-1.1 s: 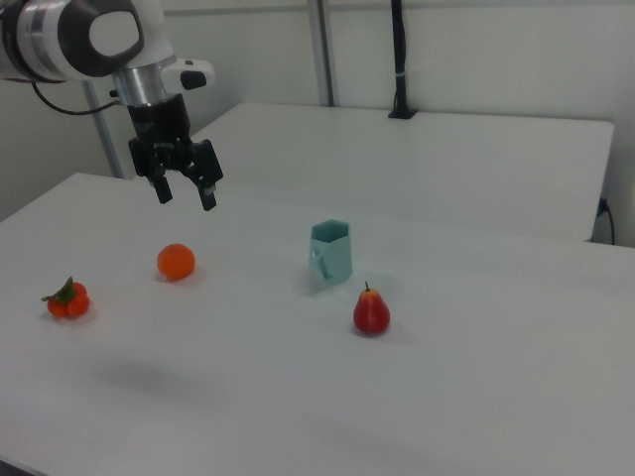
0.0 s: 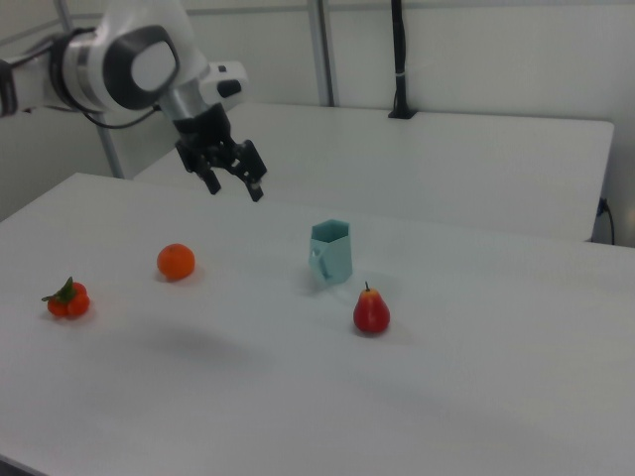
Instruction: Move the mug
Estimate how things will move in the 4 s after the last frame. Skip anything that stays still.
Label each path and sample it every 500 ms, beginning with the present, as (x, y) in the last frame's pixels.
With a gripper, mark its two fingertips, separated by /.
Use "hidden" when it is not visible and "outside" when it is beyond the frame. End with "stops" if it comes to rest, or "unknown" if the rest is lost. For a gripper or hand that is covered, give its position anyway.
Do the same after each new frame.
light teal mug: (330, 253) (330, 253) (330, 253) (331, 250) (321, 253) (286, 271) (252, 289) (225, 305) (220, 317)
gripper: (257, 198)/(218, 192) (297, 230)/(261, 224) (329, 259)/(295, 252) (327, 270)/(311, 266) (324, 267)/(315, 265) (303, 249)/(294, 247) (241, 294)/(232, 291) (213, 320)/(202, 316) (212, 328)/(178, 316)

